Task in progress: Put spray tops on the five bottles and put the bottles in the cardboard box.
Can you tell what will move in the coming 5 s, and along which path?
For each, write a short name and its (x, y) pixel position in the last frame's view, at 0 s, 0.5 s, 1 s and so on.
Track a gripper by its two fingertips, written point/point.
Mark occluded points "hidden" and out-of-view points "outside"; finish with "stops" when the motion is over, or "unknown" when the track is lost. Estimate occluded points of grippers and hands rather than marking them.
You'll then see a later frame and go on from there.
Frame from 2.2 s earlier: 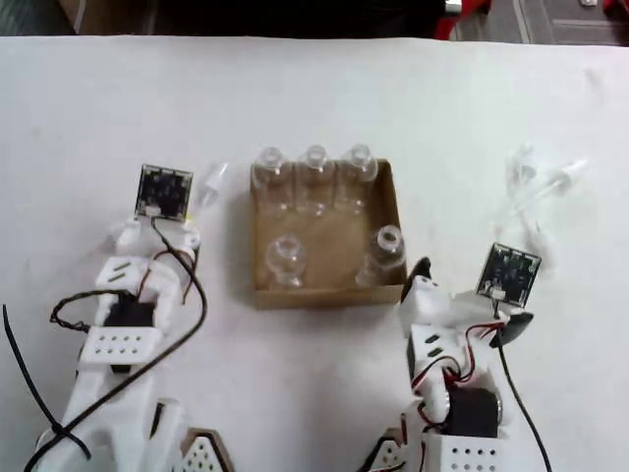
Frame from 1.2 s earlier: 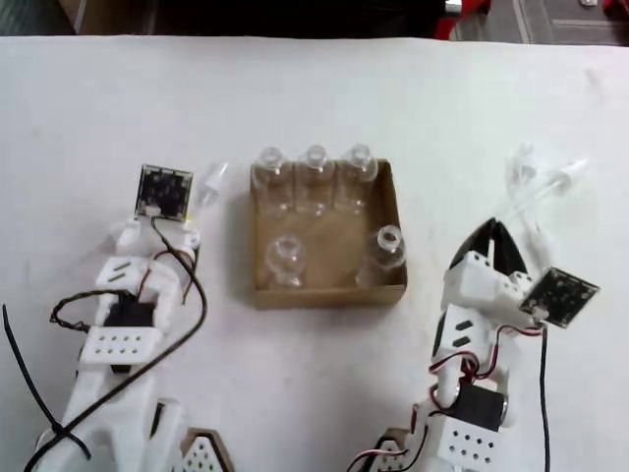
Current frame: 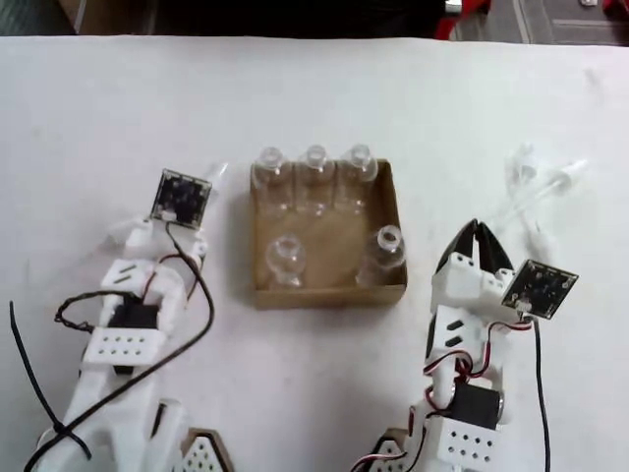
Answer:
right gripper: (475, 219)/(481, 221) (475, 219)/(481, 221) (469, 220)/(475, 222) (465, 220)/(471, 222) (465, 220)/(471, 222) (466, 226)/(472, 228) (467, 232)/(474, 233) (469, 238)/(476, 239) (455, 246)/(462, 246) (449, 248)/(456, 248) (445, 248)/(452, 248)

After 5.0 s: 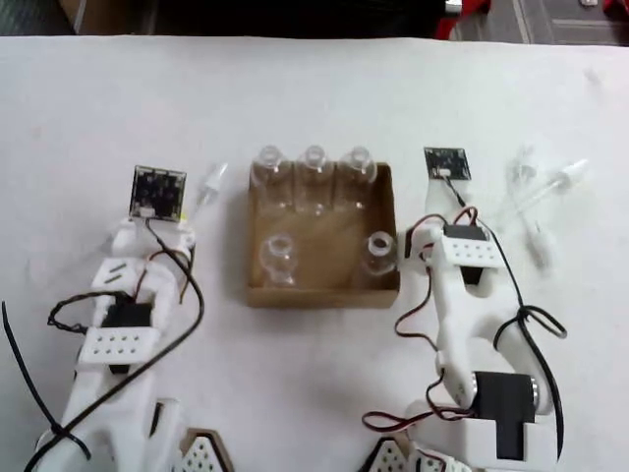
left gripper: (160, 210)/(173, 211) (155, 207)/(168, 208) (150, 203)/(164, 205) (142, 198)/(156, 202) (124, 184)/(144, 195) (135, 158)/(169, 179) (182, 152)/(215, 173) (189, 159)/(221, 177) (196, 166)/(227, 180) (200, 168)/(229, 180) (204, 169)/(229, 182)
right gripper: (445, 248)/(452, 248) (457, 247)/(464, 247) (469, 246)/(476, 247) (479, 246)/(486, 247) stops

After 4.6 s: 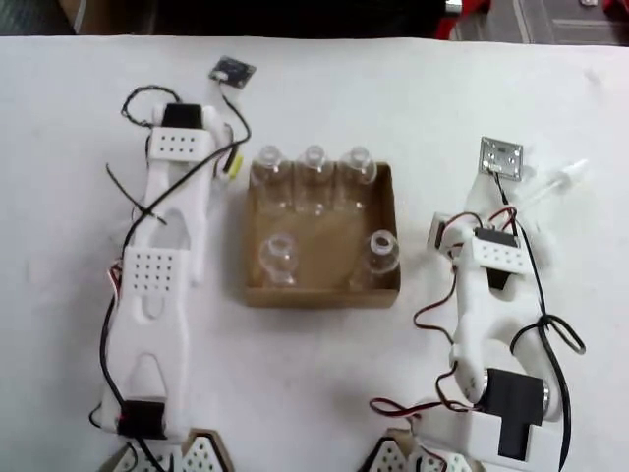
white spray top with tube: (203, 204) (203, 204) hidden hidden hidden hidden hidden hidden hidden (237, 100) (237, 82)
left gripper: (201, 168)/(229, 180) (204, 169)/(229, 183) (210, 170)/(227, 183) (193, 112)/(212, 119) (191, 68)/(213, 72) (213, 81)/(233, 86) (220, 94)/(239, 98) (233, 110)/(253, 114) (238, 112)/(259, 117) (240, 74)/(264, 82) (234, 50)/(261, 54)

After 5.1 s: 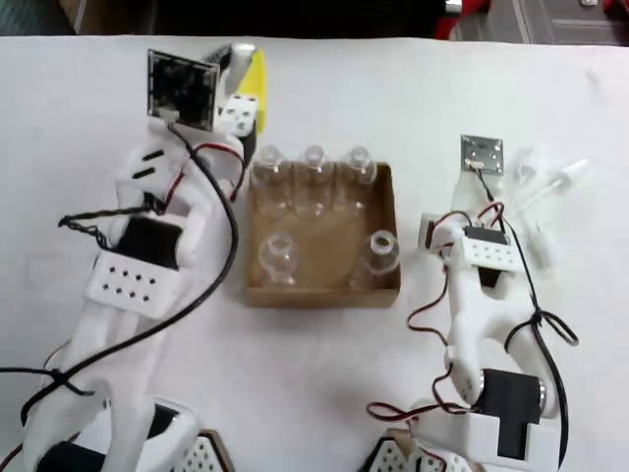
white spray top with tube: (237, 78) (258, 39) (256, 46) (256, 53) (257, 59) (257, 65) (259, 71) (264, 80) (271, 99) (269, 117) (266, 137)
left gripper: (232, 45)/(259, 49) (254, 2)/(282, 8) (249, 9)/(278, 16) (247, 18)/(276, 24) (248, 26)/(276, 32) (248, 33)/(276, 39) (250, 39)/(278, 46) (258, 49)/(284, 55) (266, 71)/(291, 78) (266, 89)/(289, 95) (262, 107)/(285, 114)

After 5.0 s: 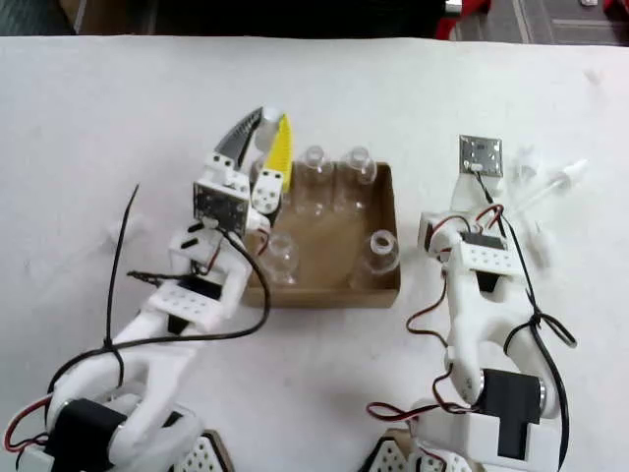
white spray top with tube: (266, 137) (275, 144) (272, 142) (270, 147) (270, 151) (270, 154) (269, 155) (265, 155) stops
left gripper: (262, 107)/(285, 114) (273, 115)/(296, 123) (270, 114)/(292, 122) (269, 118)/(291, 125) (268, 121)/(291, 127) (267, 124)/(291, 129) (264, 126)/(289, 130) (258, 125)/(283, 129) (255, 137)/(303, 142) (222, 103)/(278, 101) (115, 102)/(180, 96)

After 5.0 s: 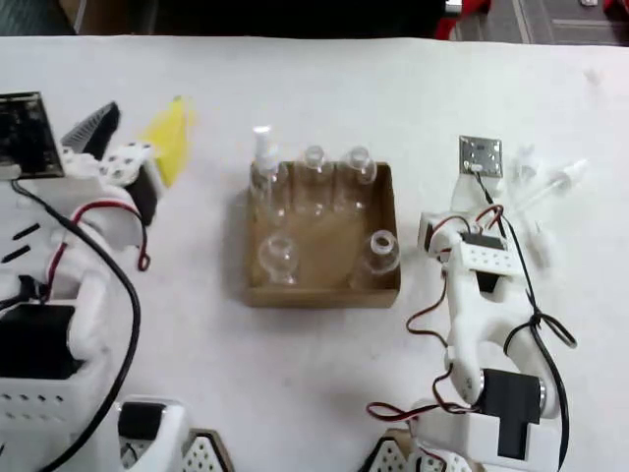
left gripper: (115, 102)/(180, 96) (116, 90)/(167, 87) (190, 102)/(218, 103) (226, 111)/(242, 115) (235, 119)/(250, 122) (244, 126)/(258, 130) (221, 107)/(235, 110) (142, 120)/(161, 121) (104, 158)/(127, 163) (114, 194)/(138, 209) (114, 208)/(138, 222)

